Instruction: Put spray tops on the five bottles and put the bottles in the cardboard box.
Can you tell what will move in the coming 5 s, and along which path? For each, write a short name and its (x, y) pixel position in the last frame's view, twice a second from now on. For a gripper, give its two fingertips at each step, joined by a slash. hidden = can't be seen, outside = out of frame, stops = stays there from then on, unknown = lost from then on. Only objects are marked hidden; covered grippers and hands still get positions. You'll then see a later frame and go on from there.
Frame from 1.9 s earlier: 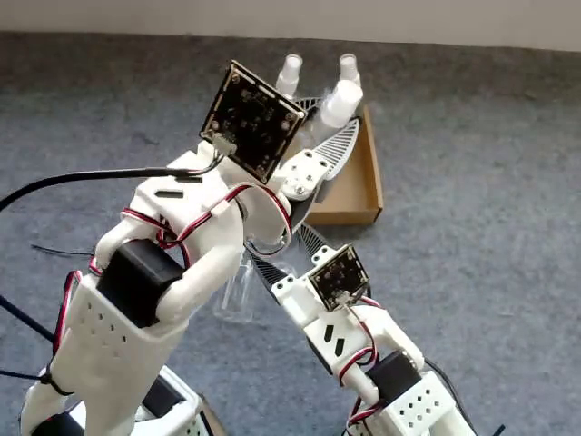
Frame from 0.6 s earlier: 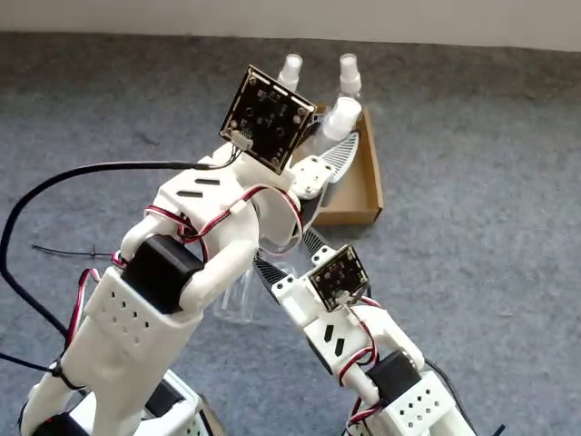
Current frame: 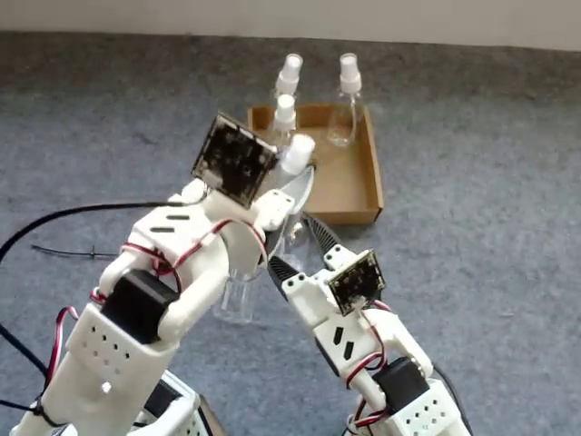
clear plastic bottle: (277, 195) (285, 224) (287, 243) (286, 253) (297, 247) (311, 237) (325, 227) (337, 190) (350, 154) (349, 144) (347, 140)
white spray top with tube: (290, 169) (297, 194) (298, 211) (296, 222) (305, 217) (318, 208) (331, 199) (345, 163) (358, 128) (358, 119) (355, 115)
left gripper: (285, 153)/(314, 165) (293, 178)/(320, 192) (298, 184)/(319, 195) (302, 178)/(313, 182) (277, 177)/(286, 179) (245, 177)/(254, 178) (212, 176)/(222, 176) (189, 187)/(199, 187) (166, 197)/(175, 197) (162, 199)/(171, 199) (162, 199)/(171, 199)
right gripper: (261, 249)/(302, 213) (263, 248)/(307, 213) (264, 248)/(309, 213) (264, 248)/(309, 213) (275, 237)/(320, 208) (288, 224)/(334, 201) (300, 211)/(349, 193) (316, 174)/(361, 162) (332, 138)/(373, 131) (332, 126)/(373, 120) (331, 122)/(370, 116)

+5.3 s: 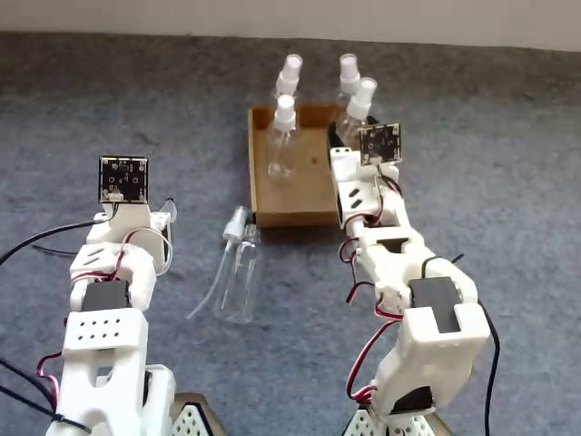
clear plastic bottle: (347, 140) (348, 140) (348, 140) (356, 137) (360, 133) (360, 135) (358, 139) (357, 143) (359, 144) (365, 142) (344, 155)
white spray top with tube: (355, 115) (360, 115) (357, 114) (365, 112) (369, 107) (369, 110) (368, 114) (366, 118) (370, 119) (382, 116) (369, 122)
right gripper: (331, 123)/(369, 116) (332, 123)/(374, 116) (329, 126)/(371, 116) (339, 121)/(379, 112) (342, 115)/(383, 105) (342, 118)/(382, 109) (341, 122)/(381, 112) (340, 126)/(380, 115) (342, 129)/(385, 116) (347, 130)/(398, 115) (354, 116)/(407, 105)

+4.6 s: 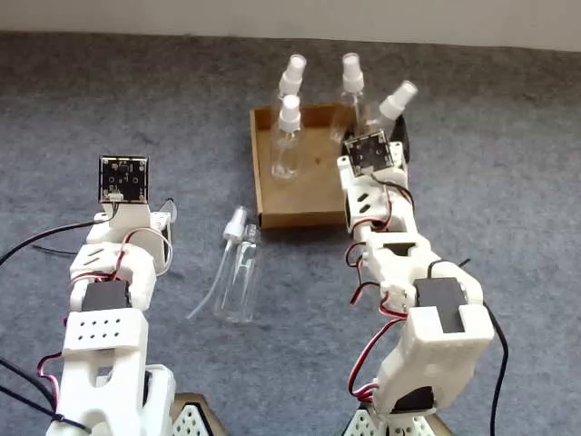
clear plastic bottle: (366, 142) (339, 159) (328, 166) (328, 166) (328, 166) (328, 166) (335, 166) (349, 166) (354, 163) (348, 170) (345, 170)
white spray top with tube: (385, 115) (365, 123) (357, 126) (356, 126) (356, 126) (355, 126) (356, 125) (359, 121) (360, 117) (359, 126) (357, 128)
capped clear spray bottle: (348, 102) (345, 97) (341, 97) (340, 97) (340, 97) (340, 97) (341, 98) (341, 101) (339, 97) (330, 110) (330, 107)
right gripper: (348, 130)/(400, 114) (356, 112)/(408, 102) (360, 119)/(413, 110) (371, 141)/(420, 138) (345, 142)/(391, 145) (329, 144)/(372, 153) (332, 145)/(371, 156) (346, 143)/(382, 155) (353, 136)/(390, 150) (361, 125)/(403, 139) (354, 134)/(396, 145)

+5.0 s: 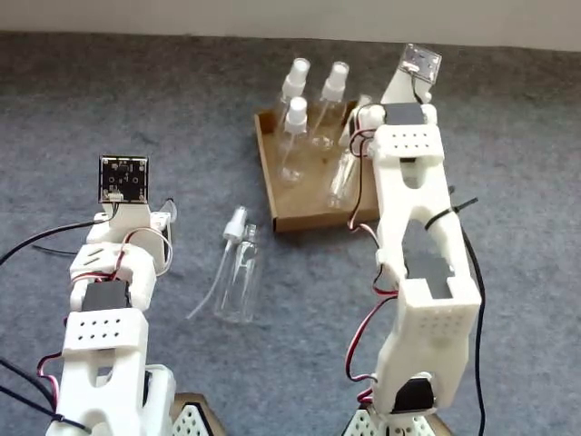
clear plastic bottle: (345, 170) (345, 170) (344, 170) (346, 168) (360, 161) (376, 145) (410, 141) (463, 158) (418, 182) (309, 293) (317, 305)
white spray top with tube: (357, 128) (357, 128) (356, 128) (358, 126) (368, 117) (384, 100) (409, 97) (432, 105) stops
right gripper: (354, 134)/(396, 145) (336, 138)/(380, 144) (331, 148)/(374, 153) (334, 150)/(367, 154) (348, 142)/(377, 148) (364, 129)/(392, 136) (400, 125)/(428, 135) (456, 138)/(483, 153) (406, 162)/(439, 167) (294, 292)/(320, 281) (301, 303)/(327, 290)

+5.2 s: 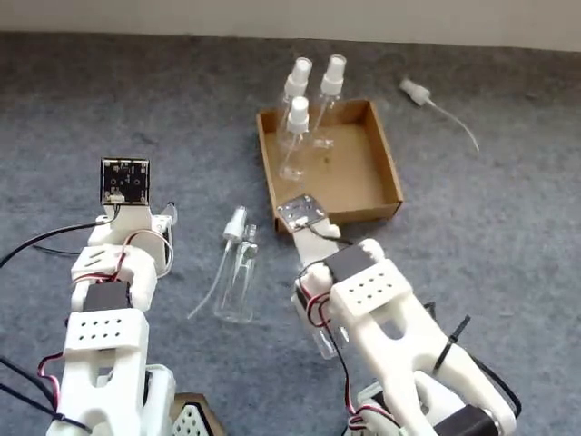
white spray top with tube: (432, 105) (432, 105) (432, 105) (432, 105) (432, 105) (432, 105) (432, 105) (431, 108) (430, 110) (429, 114) (429, 117)
left gripper: (163, 203)/(172, 203) (163, 203)/(172, 203) (163, 208)/(172, 208) (163, 221)/(172, 221) (163, 223)/(172, 223) stops
right gripper: (303, 307)/(330, 294) (448, 204)/(490, 200) (444, 155)/(489, 150) (437, 133)/(491, 126) (429, 129)/(494, 120) (431, 127)/(485, 120) (434, 126)/(476, 120) (435, 126)/(462, 122) (436, 127)/(452, 124) (439, 130)/(449, 128) (441, 135)/(449, 134)

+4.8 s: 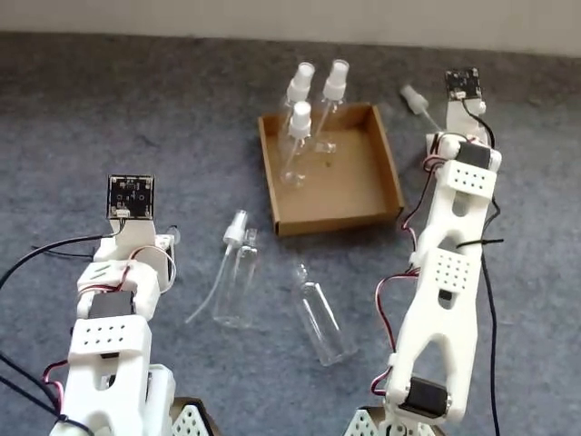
white spray top with tube: (429, 116) (429, 117) (428, 118) (428, 118) (426, 120) (414, 122) (399, 123) (387, 124) stops
right gripper: (441, 134)/(449, 133) (441, 137)/(449, 136) (441, 140)/(449, 139) (441, 141)/(449, 140) (440, 148)/(449, 148) (432, 146)/(441, 146) (423, 142)/(431, 140) (414, 136)/(422, 134) (400, 118)/(410, 116) (397, 123)/(407, 121) (400, 137)/(410, 134)

